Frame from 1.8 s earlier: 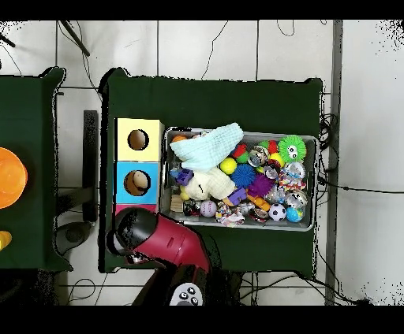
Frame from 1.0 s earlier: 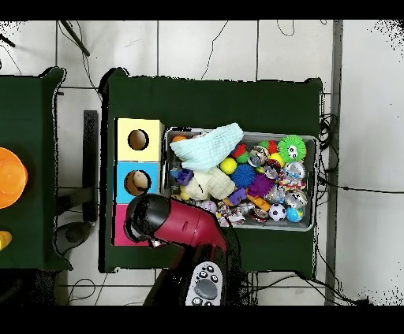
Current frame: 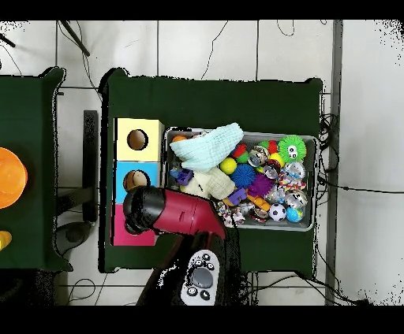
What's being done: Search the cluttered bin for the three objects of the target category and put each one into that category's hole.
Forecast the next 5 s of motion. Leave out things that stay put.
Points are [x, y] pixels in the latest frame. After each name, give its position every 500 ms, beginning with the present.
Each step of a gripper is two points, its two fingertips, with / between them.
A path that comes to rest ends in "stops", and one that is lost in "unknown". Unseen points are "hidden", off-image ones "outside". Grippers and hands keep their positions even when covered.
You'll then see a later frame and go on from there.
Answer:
gripper: [167, 218]/[169, 220] [155, 212]/[156, 215] [138, 243]/[139, 246] [153, 235]/[154, 238] [181, 197]/[182, 200] [182, 208]/[183, 210] [164, 232]/[166, 234] [160, 237]/[161, 239] [159, 221]/[160, 224] [155, 207]/[156, 209] [151, 207]/[152, 210]

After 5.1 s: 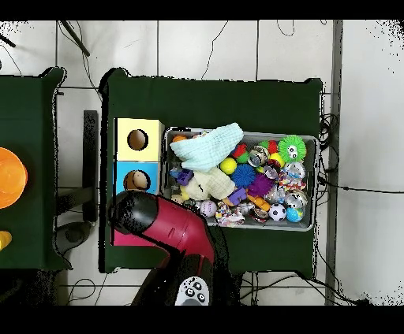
gripper: [148, 208]/[149, 211] [128, 212]/[129, 215] [124, 227]/[124, 230] [127, 238]/[127, 241] [133, 237]/[133, 240] [137, 233]/[138, 236] [139, 232]/[139, 235] [144, 225]/[145, 228] [143, 221]/[145, 228] stops

